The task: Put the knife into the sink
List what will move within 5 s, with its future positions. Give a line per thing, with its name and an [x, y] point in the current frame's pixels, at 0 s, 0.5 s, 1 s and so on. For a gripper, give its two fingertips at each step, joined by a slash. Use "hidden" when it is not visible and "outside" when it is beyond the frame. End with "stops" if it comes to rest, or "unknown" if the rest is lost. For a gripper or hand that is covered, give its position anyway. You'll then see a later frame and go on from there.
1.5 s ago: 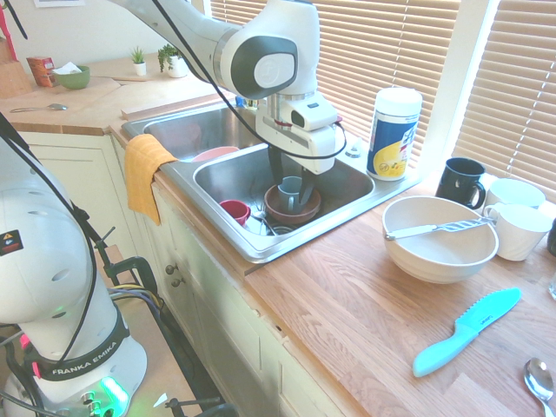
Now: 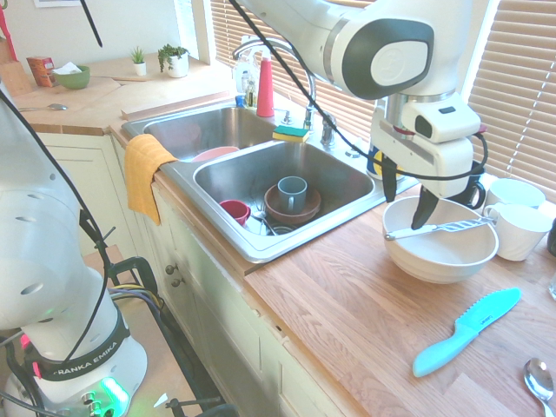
white knife with blue patterned blade: [440, 228] [440, 228] [440, 228] [439, 227] [438, 226] [431, 207] [392, 157] [347, 158] [320, 173] [311, 189] [303, 204]
gripper: [417, 227]/[392, 202] [425, 243]/[401, 216] [433, 247]/[408, 219] [428, 242]/[411, 223] [423, 239]/[415, 230] [423, 221]/[421, 218] [381, 164]/[379, 162] [338, 172]/[336, 171] [301, 184]/[299, 183] [291, 206]/[290, 204] [295, 215]/[293, 214]

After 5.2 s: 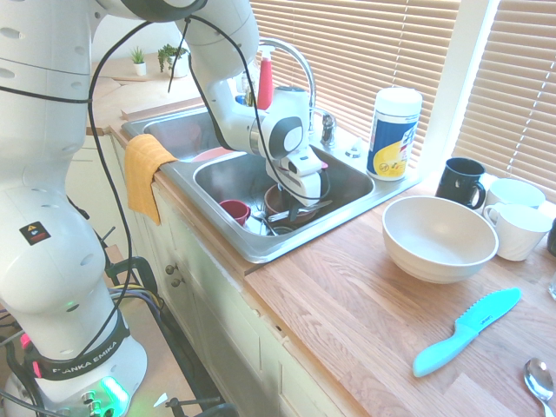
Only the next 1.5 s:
white knife with blue patterned blade: [300, 210] [300, 216] [300, 223] [300, 227]
gripper: [295, 218]/[293, 216] [296, 224]/[294, 223] [294, 228]/[293, 226] [297, 232]/[293, 228]

